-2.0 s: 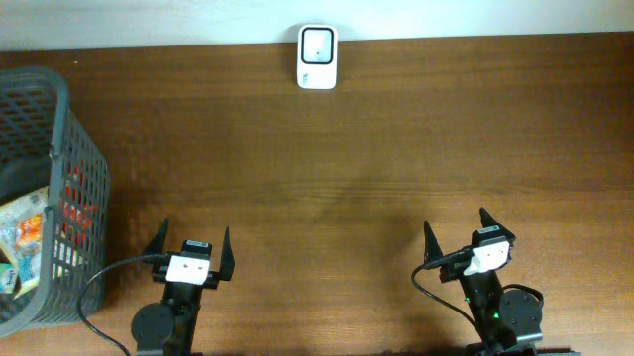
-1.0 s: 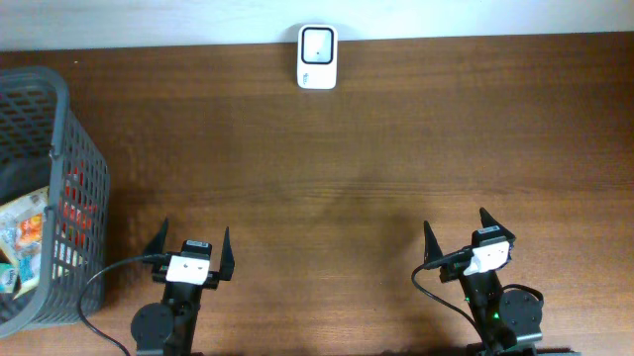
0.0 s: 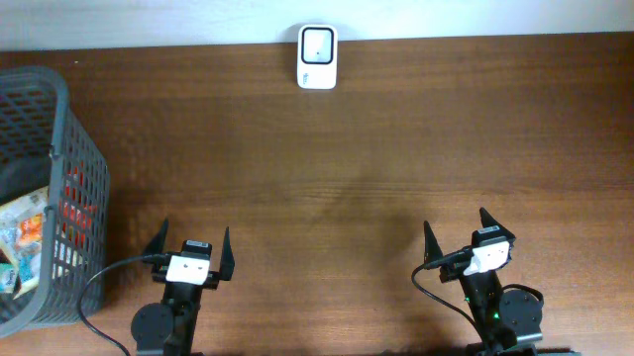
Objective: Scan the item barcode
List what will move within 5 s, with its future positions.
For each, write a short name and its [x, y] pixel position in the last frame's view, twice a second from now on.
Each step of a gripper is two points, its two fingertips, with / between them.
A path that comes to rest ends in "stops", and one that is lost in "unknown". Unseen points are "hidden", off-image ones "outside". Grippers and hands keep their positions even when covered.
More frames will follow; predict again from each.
orange tissue pack: [30, 230] [30, 230] hidden hidden hidden hidden [25, 223] [44, 183] [222, 145] [302, 180] [318, 187]
left gripper: [166, 220]/[228, 227] [156, 222]/[218, 224] [162, 147]/[196, 173] [168, 72]/[175, 121] [133, 86]/[135, 132] [71, 160]/[83, 183] [17, 212]/[35, 219] [43, 172]/[48, 191] [221, 119]/[219, 141] [263, 81]/[263, 114] [205, 108]/[210, 136]

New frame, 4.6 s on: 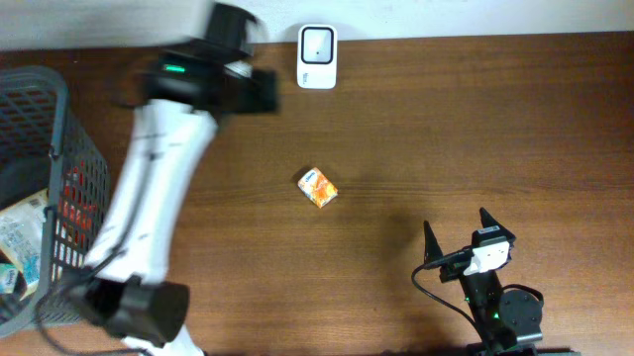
white and cream snack bag: [22, 239] [22, 239] [22, 239] [22, 239] [15, 208] [151, 180] [265, 180] [278, 187] stops
red snack bag: [75, 209] [75, 209] [75, 209] [75, 209] [75, 209] [75, 209] [75, 209] [75, 209] [75, 209] [73, 208] [15, 178]
left gripper: [271, 73]/[271, 109] [188, 116]/[195, 142] [105, 160]/[118, 176] [22, 203]/[42, 210] outside [256, 146]/[260, 158] [250, 97]/[255, 121] [175, 104]/[182, 135] [58, 170]/[65, 200] [40, 195]/[46, 213] outside

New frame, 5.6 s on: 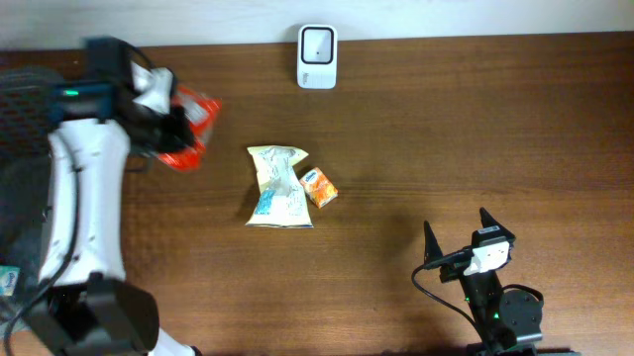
red snack bag: [188, 129] [234, 191] [239, 197] stops
teal tissue pack: [5, 279] hidden [5, 279] hidden hidden hidden [250, 139] [349, 195] stops
left gripper: [184, 121]/[186, 136] [145, 107]/[157, 137] [38, 166]/[51, 199] [3, 248]/[14, 266] [2, 269]/[18, 275] outside [248, 133]/[249, 155] [365, 176]/[355, 201] [252, 123]/[251, 157] [159, 81]/[165, 122] [147, 82]/[154, 124]
right gripper: [426, 221]/[481, 208] [426, 221]/[481, 208] [426, 221]/[481, 208] [426, 221]/[481, 208] [426, 221]/[481, 208] [426, 221]/[481, 208] [426, 221]/[481, 208] [426, 221]/[481, 208] [418, 225]/[472, 208] [411, 228]/[448, 203] [390, 218]/[380, 183]

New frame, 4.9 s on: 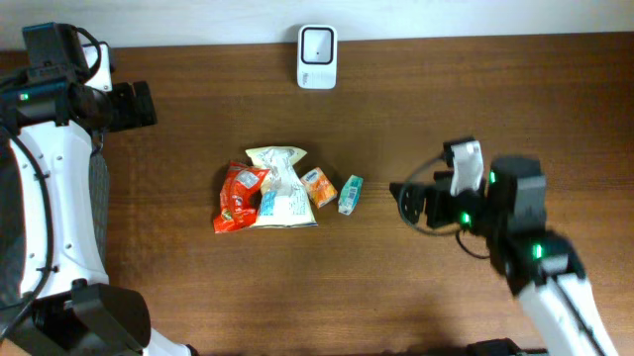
teal tissue pack: [350, 194] [350, 194] hidden hidden [375, 190] [365, 183] [342, 155] [336, 113] [351, 78] [357, 53] hidden
right gripper: [406, 222]/[390, 185] [345, 209]/[351, 179] [352, 204]/[356, 175] [365, 196]/[364, 168] [374, 184]/[374, 162] [365, 191]/[370, 179] [346, 162]/[350, 156] [340, 121]/[342, 115] [350, 90]/[353, 80] [346, 67]/[348, 57] [332, 67]/[335, 57]

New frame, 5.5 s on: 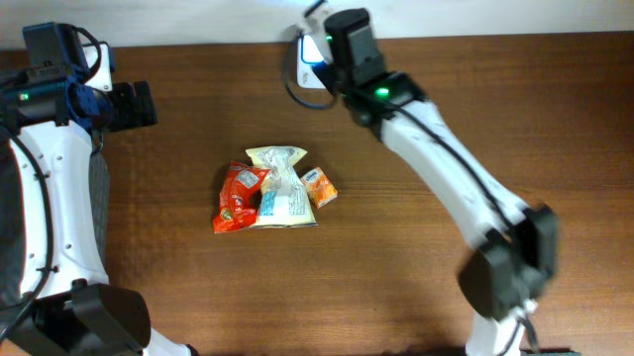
orange tissue pack: [318, 187] [318, 187] [318, 187] [332, 185] [353, 185] [352, 194] [348, 192] [343, 187] [347, 107] [336, 77] hidden
right gripper: [317, 67]/[321, 57] [323, 112]/[325, 98] [329, 156]/[329, 138] [342, 176]/[343, 162] [357, 178]/[363, 171] [354, 188]/[359, 178] [349, 195]/[353, 185] [347, 188]/[351, 181] [351, 111]/[354, 106] [340, 81]/[342, 72] [328, 71]/[331, 64]

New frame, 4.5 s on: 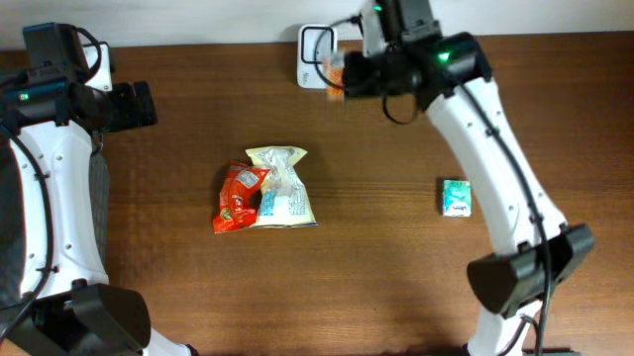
orange tissue pack: [336, 77] hidden hidden hidden hidden [367, 187] [418, 173] [444, 167] [467, 169] [480, 171] [478, 172]
teal tissue pack: [457, 198] [457, 198] [457, 198] [457, 198] hidden hidden [469, 202] [469, 202] [469, 202] [473, 203] [480, 204]
right gripper: [340, 81]/[342, 72] [328, 71]/[331, 64] [316, 61]/[321, 55] [317, 63]/[322, 55] [324, 108]/[334, 101] [328, 176]/[348, 173] [403, 184]/[414, 172] [413, 167]/[423, 157] [414, 167]/[428, 162] [415, 174]/[427, 162] [396, 175]/[403, 152]

